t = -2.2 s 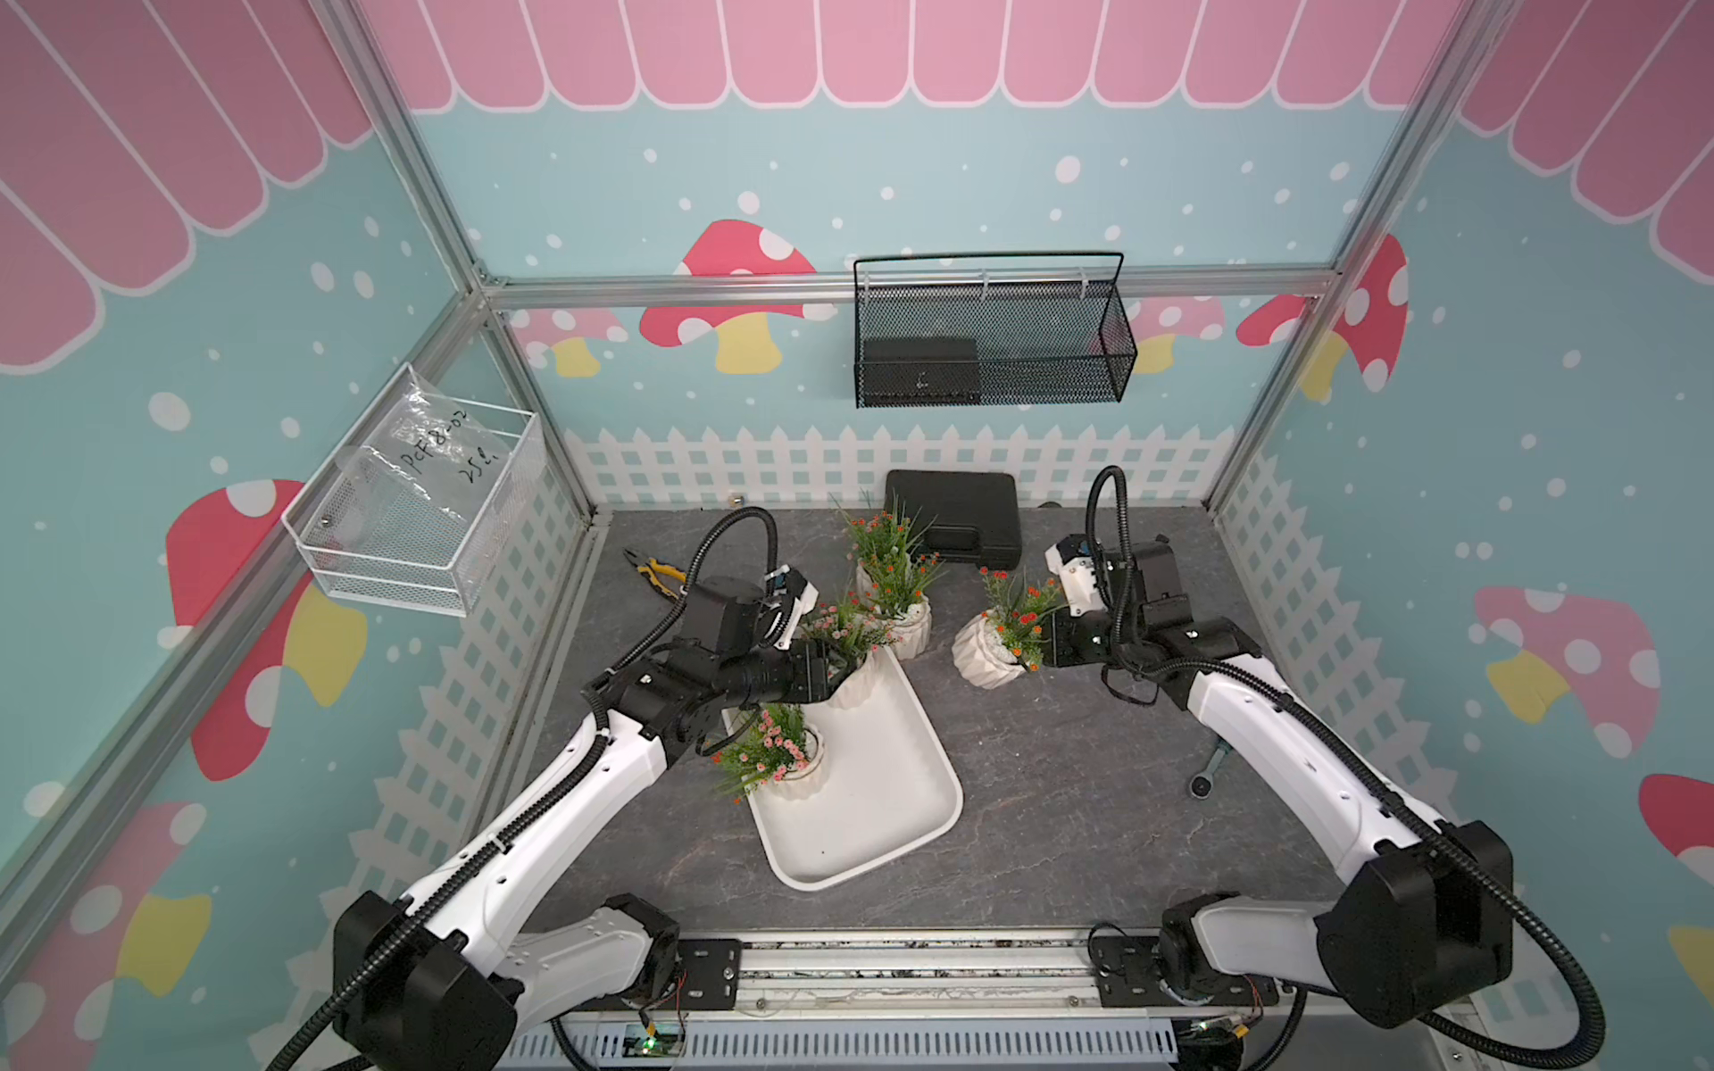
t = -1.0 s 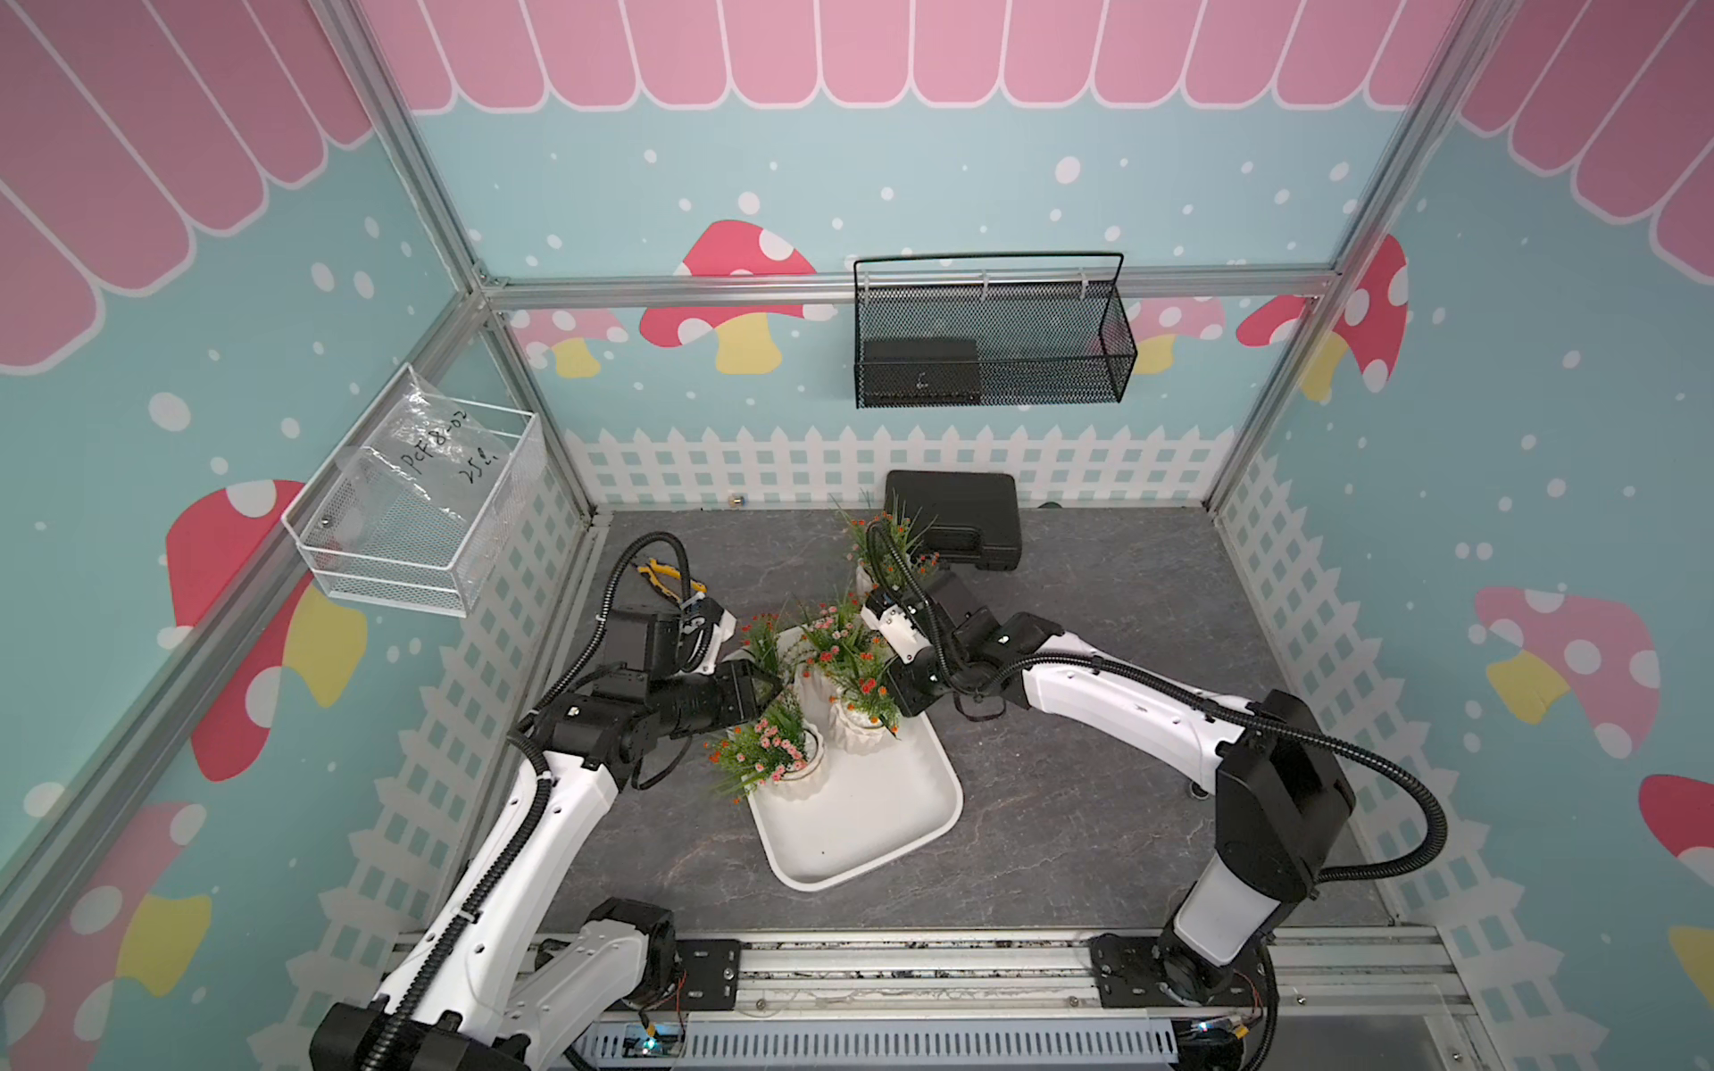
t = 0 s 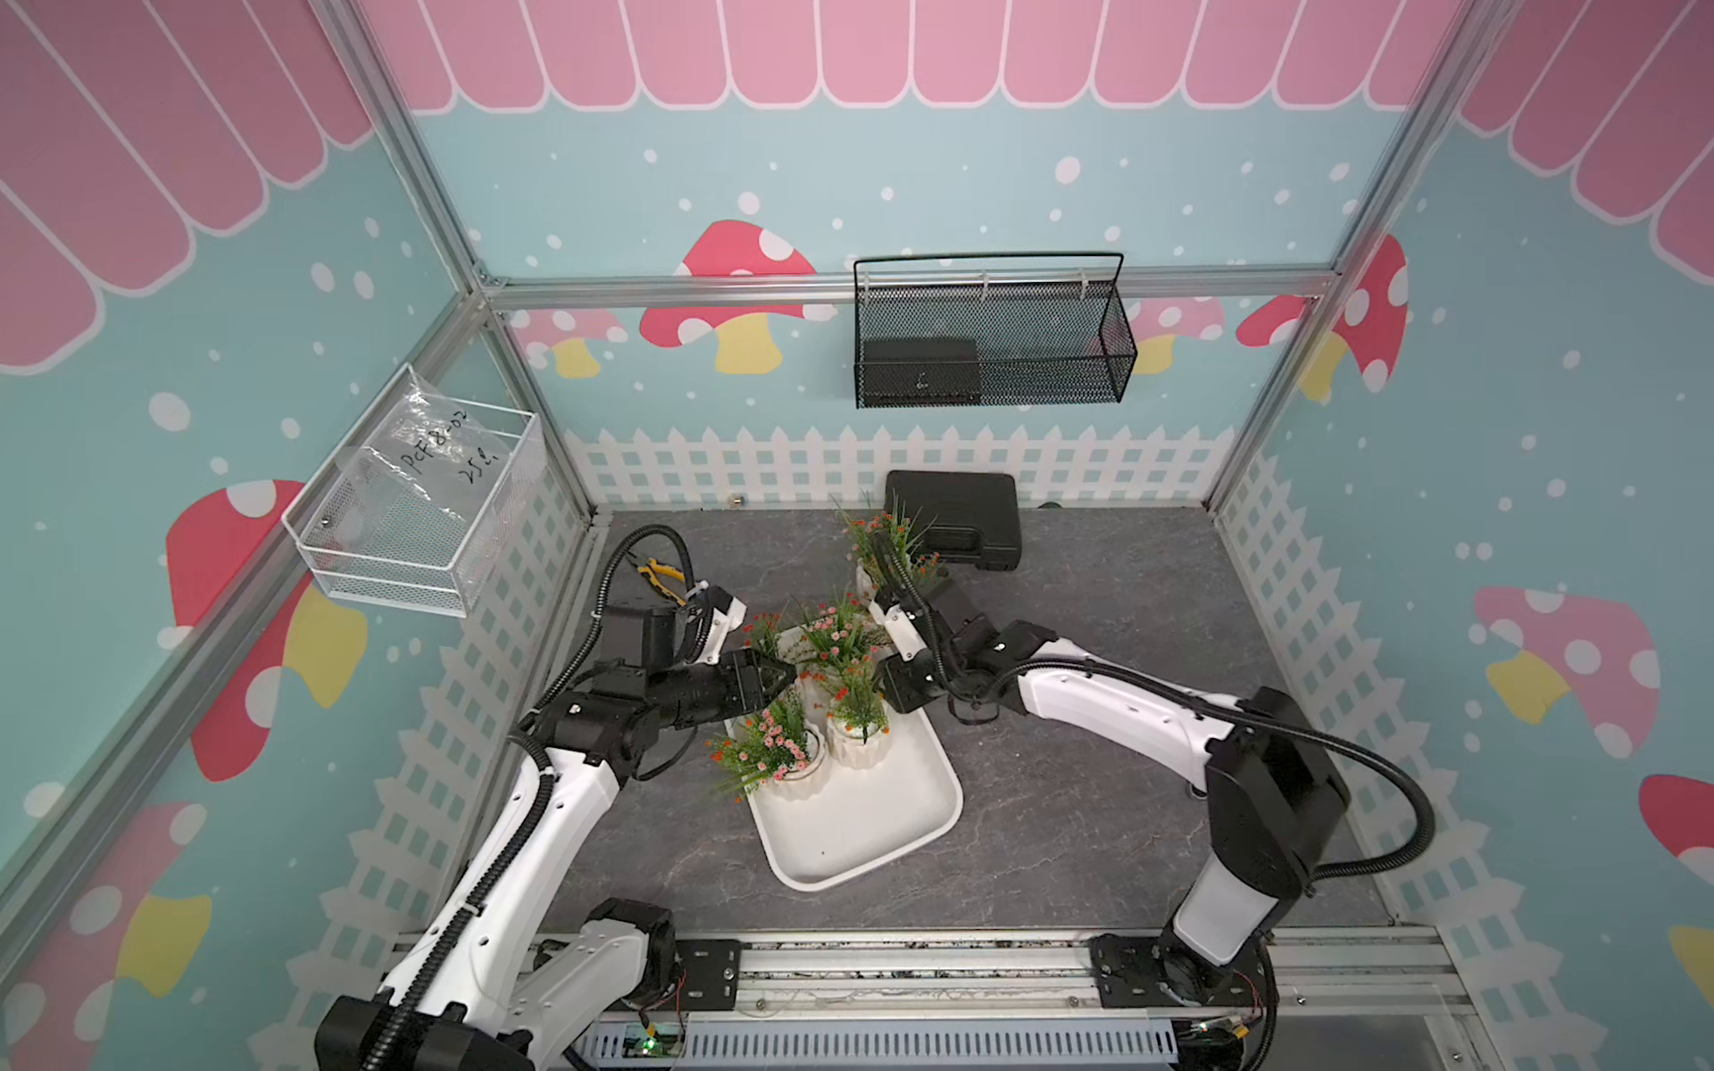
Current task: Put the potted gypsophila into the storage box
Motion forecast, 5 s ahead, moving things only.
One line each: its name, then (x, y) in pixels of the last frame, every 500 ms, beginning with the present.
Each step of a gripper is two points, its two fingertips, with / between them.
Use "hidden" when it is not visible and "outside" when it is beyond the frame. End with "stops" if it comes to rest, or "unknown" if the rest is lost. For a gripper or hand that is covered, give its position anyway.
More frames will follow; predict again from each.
white potted gypsophila plant: (903, 605) (903, 605) (903, 605) (903, 605) (901, 605) (908, 607) (945, 632) (994, 668) (963, 708) (897, 757) (848, 790)
robot's left gripper: (773, 679)/(794, 673) (813, 662)/(836, 658) (813, 657)/(836, 653) (812, 661)/(836, 657) (809, 664)/(835, 661) (812, 666)/(837, 663) (831, 679)/(858, 678) (815, 690)/(843, 691) (794, 711)/(824, 713) (769, 709)/(800, 709) (772, 714)/(801, 712)
robot's right gripper: (874, 684)/(896, 674) (962, 629)/(989, 629) (927, 610)/(947, 612) (920, 602)/(938, 604) (914, 601)/(926, 601) (924, 598)/(931, 597) (968, 633)/(974, 633) (1021, 667)/(1027, 667) (1018, 699)/(1024, 698) (915, 746)/(920, 743) (870, 777)/(875, 774)

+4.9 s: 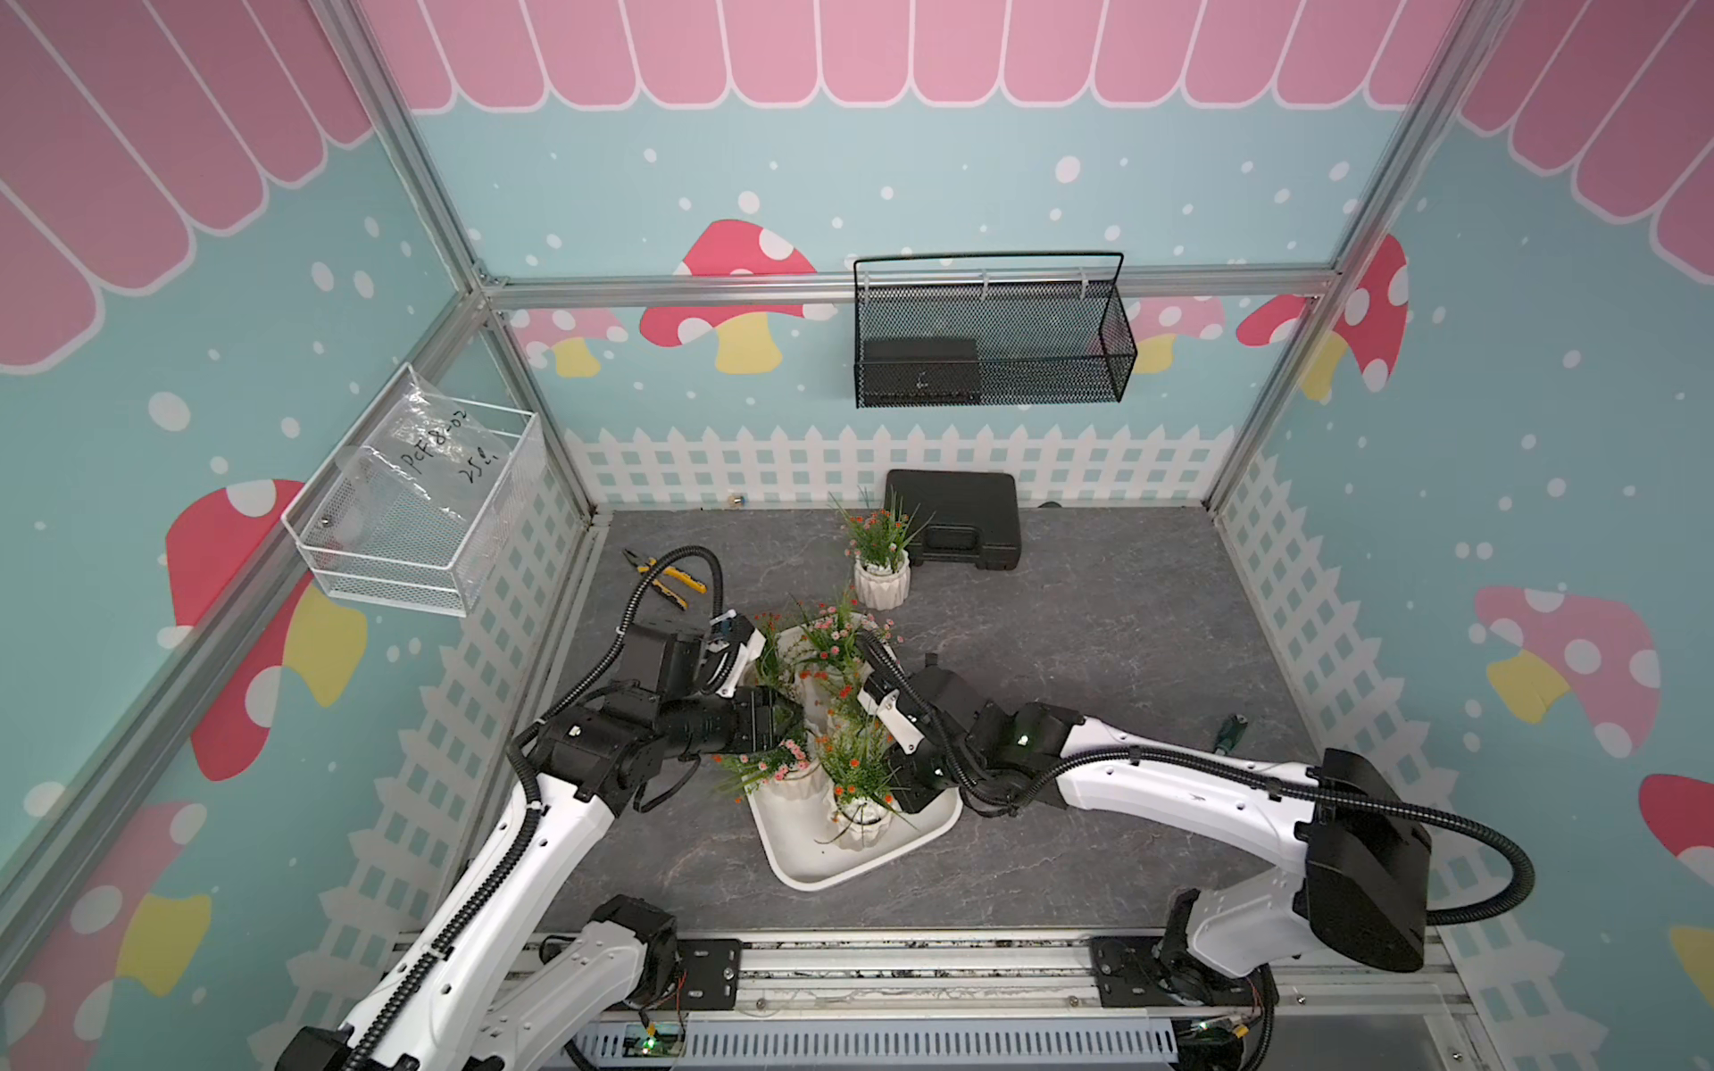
white potted gypsophila plant: (854, 787) (833, 798) (819, 808) stops
robot's left gripper: (771, 714)/(800, 714) (769, 710)/(796, 706) (768, 708)/(795, 704) (768, 689)/(799, 685) (760, 651)/(797, 641) stops
robot's right gripper: (877, 773)/(882, 770) (840, 786)/(845, 782) (819, 794)/(838, 780) (915, 678)/(942, 670) (928, 592)/(957, 593) (900, 566)/(923, 570) (897, 559)/(917, 563) (891, 559)/(908, 560) (894, 561)/(906, 560) (893, 561)/(906, 560) (907, 564)/(914, 564)

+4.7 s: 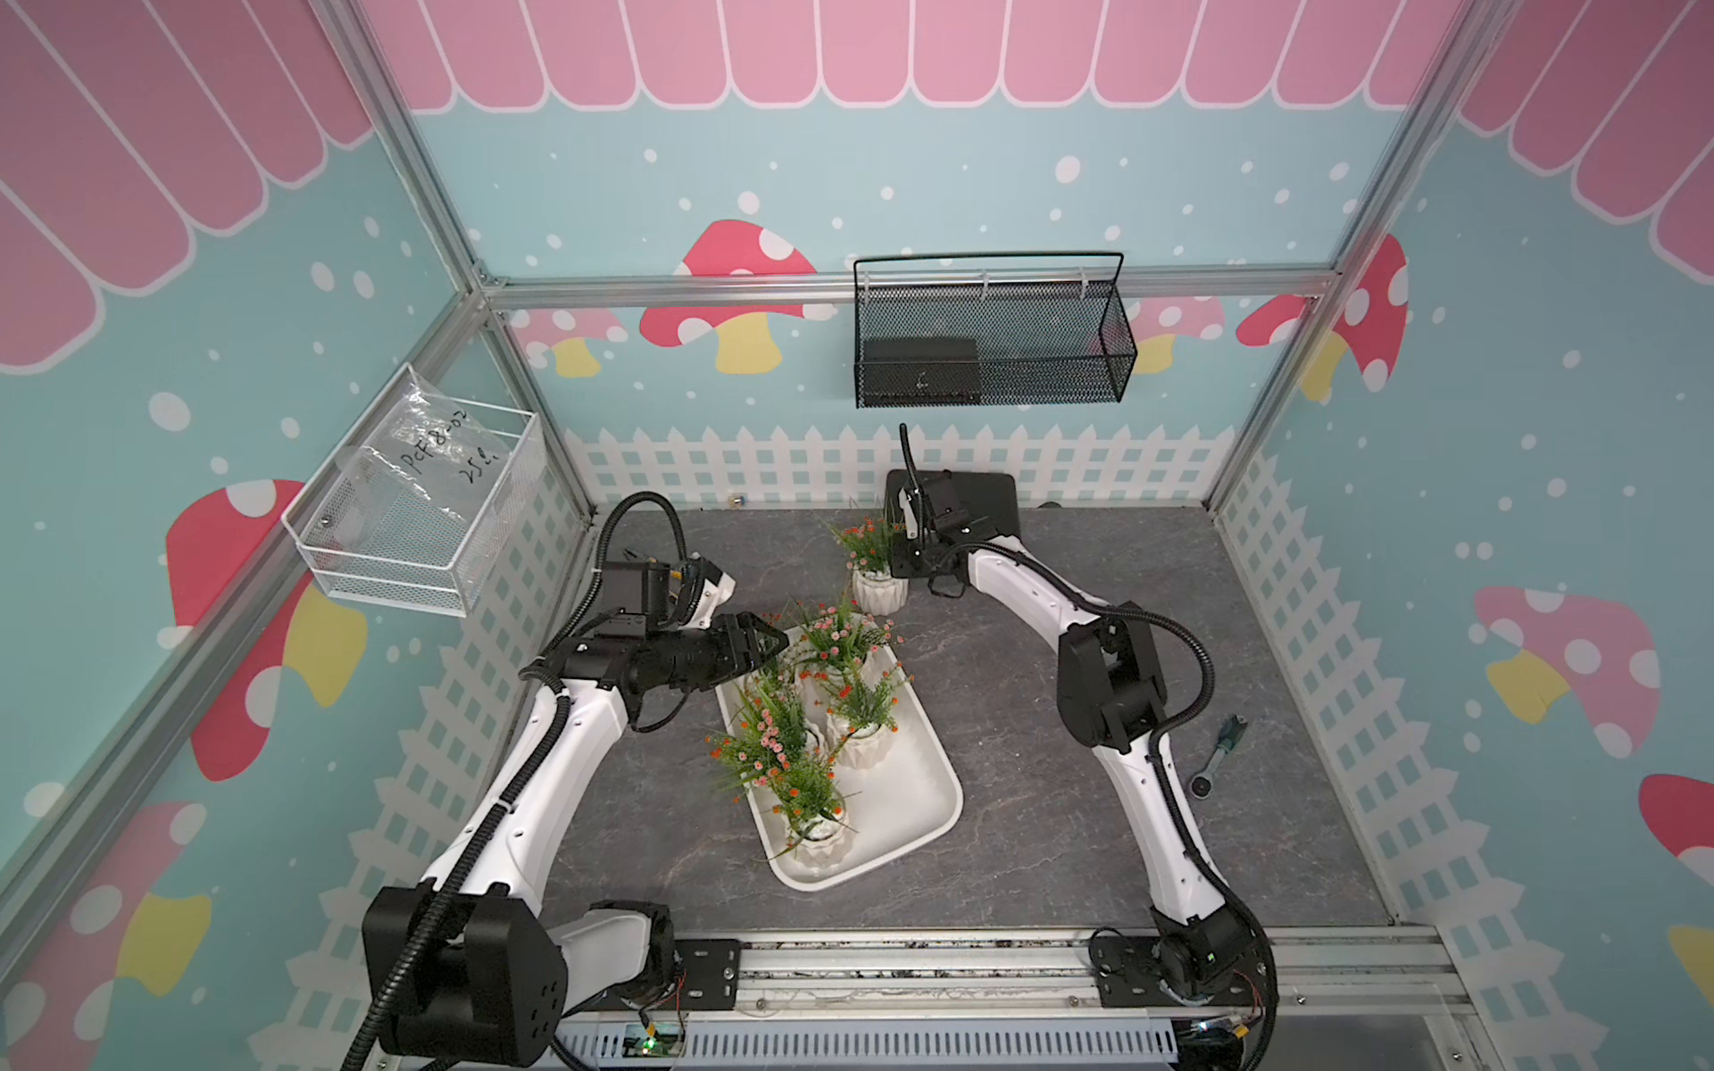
white potted gypsophila plant: (878, 568) (895, 584) (921, 616) (959, 656) (958, 655) (957, 654) (956, 653) (959, 655) (975, 661) (994, 677) (988, 696)
robot's left gripper: (753, 656)/(786, 641) (755, 659)/(787, 644) (779, 666)/(811, 655) (806, 665)/(839, 661) (807, 665)/(839, 661) (807, 665)/(839, 661) (811, 666)/(842, 663) (812, 668)/(843, 665) (806, 668)/(839, 665) (804, 668)/(837, 666) (821, 685)/(856, 692)
robot's right gripper: (895, 559)/(904, 558) (915, 572)/(922, 572) (946, 608)/(953, 607) (986, 650)/(994, 649) (984, 651)/(997, 650) (979, 655)/(997, 653) (978, 647)/(987, 647) (986, 653)/(993, 652) (1006, 657)/(1012, 656) (1025, 676)/(1031, 676) (1025, 689)/(1030, 688)

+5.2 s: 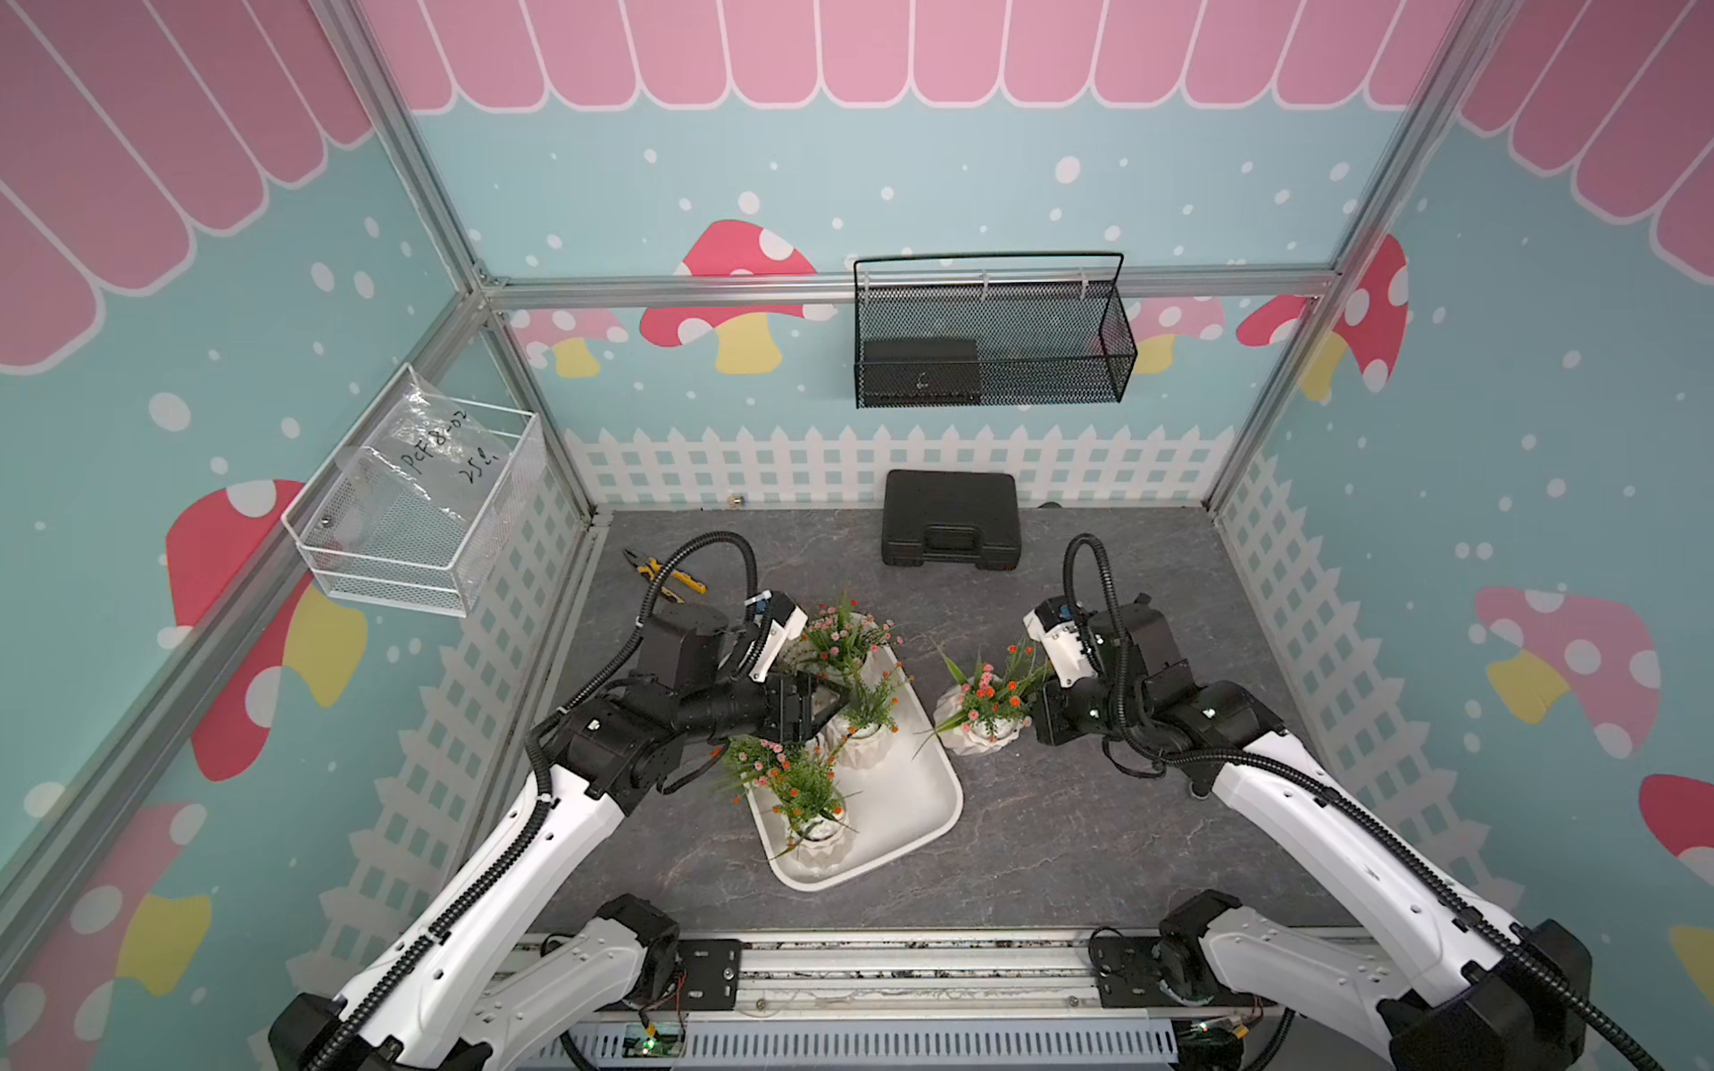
white potted gypsophila plant: (986, 704) (927, 763) (905, 768) (884, 770) stops
robot's left gripper: (812, 688)/(848, 696) (777, 715)/(818, 719) (771, 716)/(812, 719) (772, 711)/(812, 715) (723, 655)/(774, 648) (626, 638)/(686, 617) (637, 655)/(693, 642) (650, 645)/(704, 634) stops
robot's right gripper: (1009, 700)/(1015, 698) (947, 747)/(951, 744) (926, 756)/(931, 753) (899, 761)/(914, 751) (1010, 644)/(1046, 639) (1103, 642)/(1172, 649) (1120, 656)/(1191, 660) (1123, 648)/(1196, 649) (1125, 655)/(1197, 654) (1109, 661)/(1180, 659) (1111, 642)/(1181, 640)

